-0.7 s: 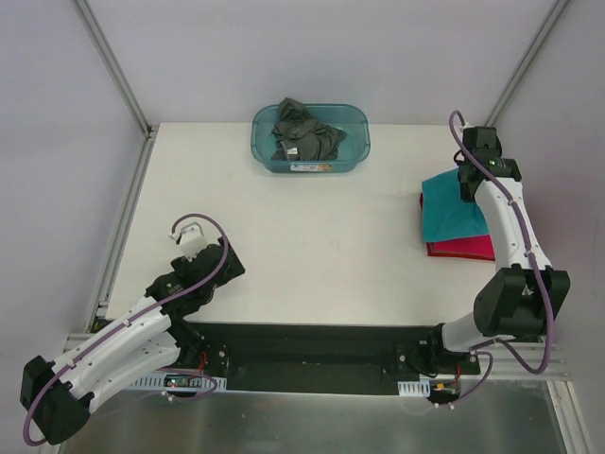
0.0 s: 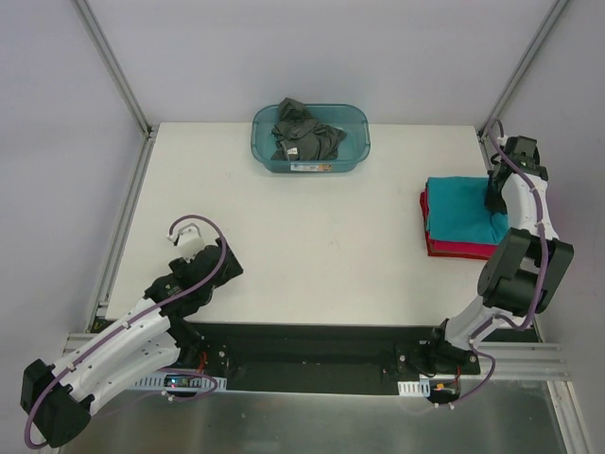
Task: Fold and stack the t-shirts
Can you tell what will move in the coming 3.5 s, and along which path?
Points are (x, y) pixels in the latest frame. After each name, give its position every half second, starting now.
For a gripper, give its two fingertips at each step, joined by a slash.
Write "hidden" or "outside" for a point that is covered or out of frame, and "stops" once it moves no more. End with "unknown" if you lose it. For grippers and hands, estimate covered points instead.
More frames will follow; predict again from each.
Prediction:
robot's right gripper: (498, 212)/(498, 212) (491, 217)/(497, 218) (488, 203)/(521, 210) (463, 190)/(494, 202) (479, 203)/(510, 215) (477, 212)/(507, 223) (464, 185)/(498, 194) (378, 261)/(406, 257)

